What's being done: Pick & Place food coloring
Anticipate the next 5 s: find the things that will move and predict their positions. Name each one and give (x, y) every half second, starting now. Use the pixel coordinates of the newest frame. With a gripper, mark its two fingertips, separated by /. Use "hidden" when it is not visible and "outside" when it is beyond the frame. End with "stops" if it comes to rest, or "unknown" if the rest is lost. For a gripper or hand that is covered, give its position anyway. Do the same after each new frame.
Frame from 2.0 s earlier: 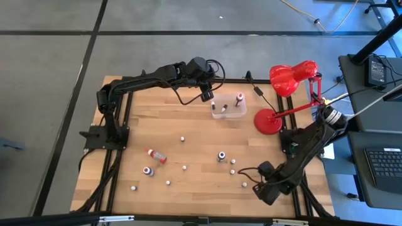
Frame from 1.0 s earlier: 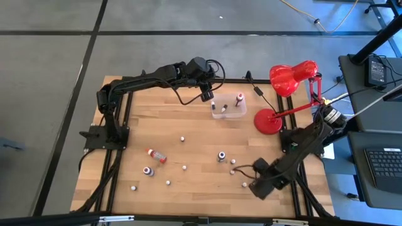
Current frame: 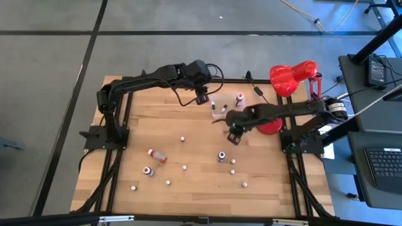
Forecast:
robot's left gripper: (205, 82)/(207, 88) (199, 86)/(201, 91) (199, 86)/(201, 91) (199, 86)/(201, 91) (199, 86)/(201, 91) (199, 86)/(201, 91) (198, 87)/(200, 92) (198, 89)/(200, 94) (200, 92)/(202, 97) stops
robot's right gripper: (232, 131)/(234, 127) (234, 112)/(237, 109) (238, 110)/(241, 106) (240, 109)/(243, 105) (238, 108)/(244, 102) (234, 105)/(240, 99) (245, 115)/(249, 106) (247, 122)/(248, 113) (246, 118)/(247, 109) (246, 113)/(248, 104) (243, 108)/(245, 100)

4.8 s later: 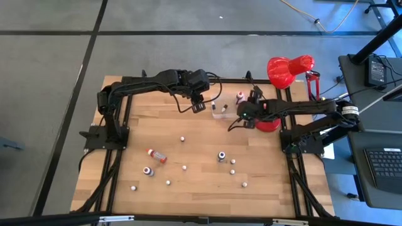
robot's left gripper: (199, 92)/(202, 97) (199, 92)/(202, 97) (198, 92)/(200, 98) (191, 100)/(192, 105) (198, 112)/(199, 117) (184, 123)/(186, 128) (185, 130)/(186, 136) (182, 129)/(186, 136) (181, 133)/(185, 140) (180, 136)/(183, 141) (184, 134)/(185, 136)
robot's right gripper: (245, 111)/(247, 102) (245, 104)/(248, 96) (236, 107)/(240, 99) (224, 124)/(226, 115) (228, 126)/(229, 117) (225, 123)/(227, 114) (225, 121)/(228, 112) (226, 118)/(229, 109) stops

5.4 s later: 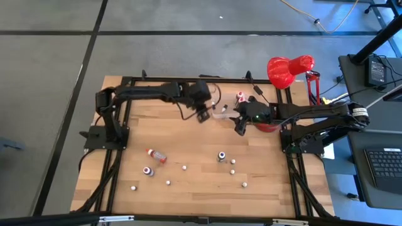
small white-capped bottle: (233, 161) (233, 161) (233, 161) (233, 161) (233, 161) (233, 161) (233, 161) (233, 161) hidden hidden (225, 119)
robot's left gripper: (207, 106)/(208, 108) (215, 103)/(216, 105) (218, 103)/(219, 106) (218, 104)/(219, 106) (218, 105)/(219, 109) (218, 105)/(219, 109) (221, 102)/(222, 107) (222, 107)/(223, 112) (221, 108)/(222, 113) (218, 104)/(219, 109) (212, 92)/(213, 98)
robot's right gripper: (230, 118)/(234, 111) (232, 122)/(237, 115) (232, 124)/(237, 118) (234, 129)/(238, 122) (233, 131)/(238, 124) (236, 147)/(237, 138) (236, 160)/(235, 151) (234, 164)/(233, 155) (233, 164)/(232, 158) (234, 157)/(234, 154) (224, 120)/(225, 117)

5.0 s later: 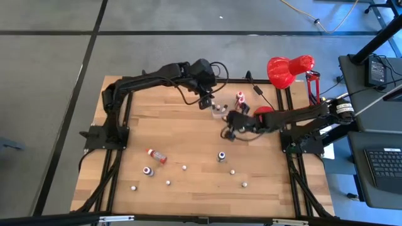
small white-capped bottle: (225, 119) (222, 112) (222, 112) (221, 113) (221, 114) hidden (217, 116) stops
robot's left gripper: (212, 92)/(213, 98) (192, 109)/(193, 115) (181, 126)/(182, 131) (178, 133)/(180, 139) (178, 135)/(180, 141) (183, 126)/(184, 132) (201, 115)/(202, 121) (205, 114)/(205, 120) stops
robot's right gripper: (224, 120)/(225, 117) (221, 112)/(223, 110) (221, 112)/(223, 110) (221, 112)/(223, 110) (220, 113)/(224, 109) (220, 126)/(221, 119) (236, 164)/(235, 156) (244, 187)/(243, 179) (247, 191)/(246, 183) (245, 189)/(244, 182) (245, 186)/(244, 183)

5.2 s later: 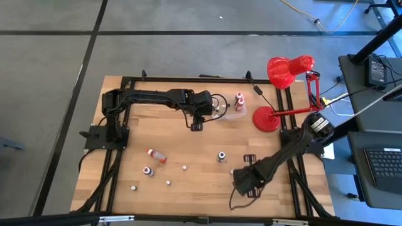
robot's left gripper: (205, 114)/(205, 119) (199, 112)/(199, 117) (191, 115)/(193, 120) (189, 116)/(191, 121) (189, 118)/(191, 123) (189, 118)/(191, 123) (189, 118)/(191, 123) (191, 118)/(192, 123) (201, 115)/(202, 121) stops
robot's right gripper: (248, 179)/(248, 176) (235, 133)/(236, 130) (221, 115)/(223, 113) (218, 106)/(220, 104) (218, 104)/(219, 102) (217, 105)/(219, 102) (213, 114)/(215, 109) (220, 135)/(219, 130) (224, 140)/(224, 133) (227, 153)/(226, 142) (222, 158)/(221, 147)

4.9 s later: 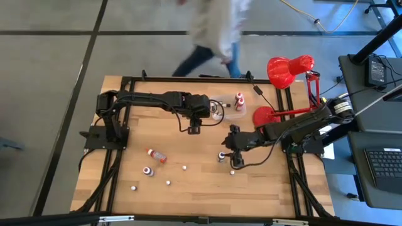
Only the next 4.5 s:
blue food coloring bottle: (221, 157) (221, 157) (221, 156) (226, 139) (236, 113) hidden hidden hidden hidden hidden
robot's right gripper: (222, 156)/(222, 145) (222, 161)/(221, 151) (220, 158)/(220, 153) (226, 136)/(228, 131) (237, 106)/(242, 104) (237, 107)/(241, 105) (237, 107)/(242, 105) (236, 110)/(242, 107) (239, 110)/(244, 108) (240, 110)/(246, 107)

